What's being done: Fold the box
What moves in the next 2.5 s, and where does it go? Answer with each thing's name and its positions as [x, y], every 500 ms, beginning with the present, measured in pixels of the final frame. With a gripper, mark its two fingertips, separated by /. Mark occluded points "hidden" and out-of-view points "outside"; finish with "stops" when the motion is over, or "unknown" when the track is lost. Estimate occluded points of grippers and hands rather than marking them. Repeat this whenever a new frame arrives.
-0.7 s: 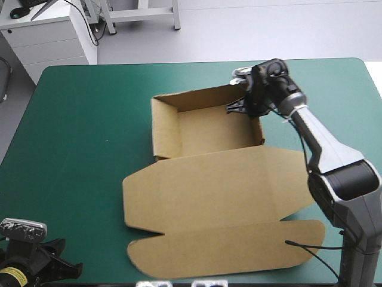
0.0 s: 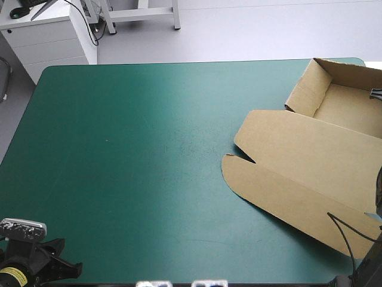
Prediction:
right gripper: outside outside [331, 91]/[370, 82] [313, 211]/[335, 197] [308, 252]/[329, 231] [307, 260]/[328, 236]

